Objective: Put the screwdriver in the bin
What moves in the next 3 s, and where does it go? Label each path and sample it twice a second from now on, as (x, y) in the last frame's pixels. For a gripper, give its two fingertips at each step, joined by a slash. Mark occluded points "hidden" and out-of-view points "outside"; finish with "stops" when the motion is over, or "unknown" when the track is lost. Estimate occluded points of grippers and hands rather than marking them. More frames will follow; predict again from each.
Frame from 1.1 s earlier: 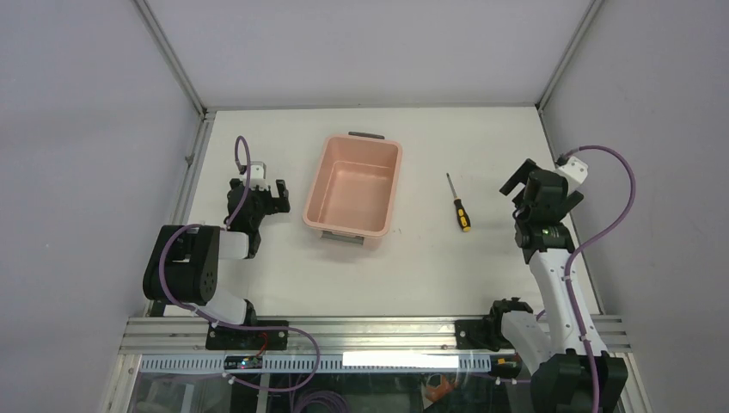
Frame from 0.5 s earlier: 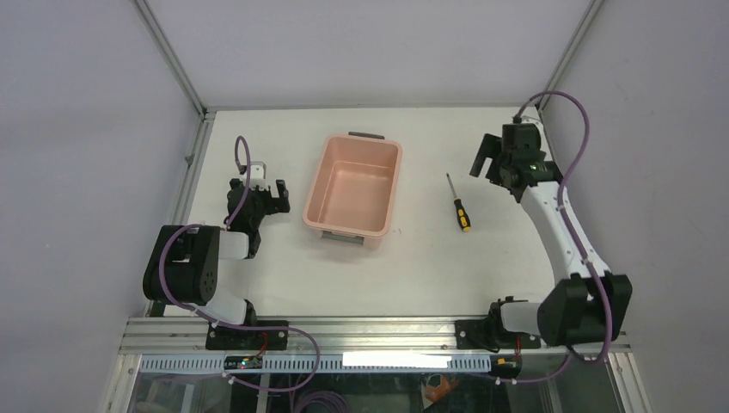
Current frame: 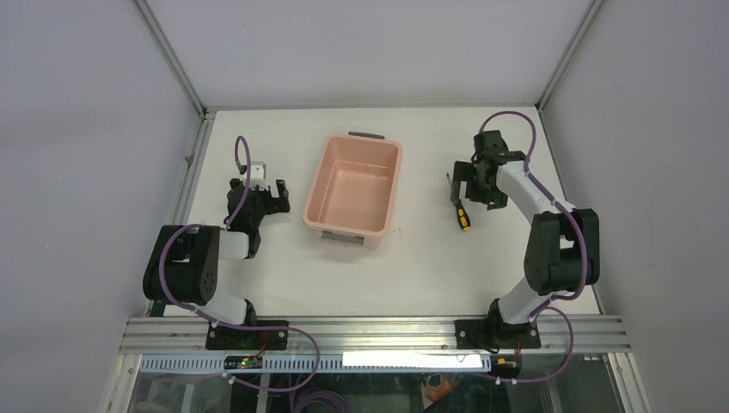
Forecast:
black and yellow screwdriver: (458, 204) (458, 204) (464, 196) (448, 151) (363, 161) (359, 200) (354, 202)
robot's right gripper: (456, 203)/(487, 207) (452, 219)/(474, 222) (465, 209)/(472, 210) (443, 161)/(452, 162) (360, 173)/(369, 172) (361, 216)/(369, 215) (353, 215)/(369, 212)

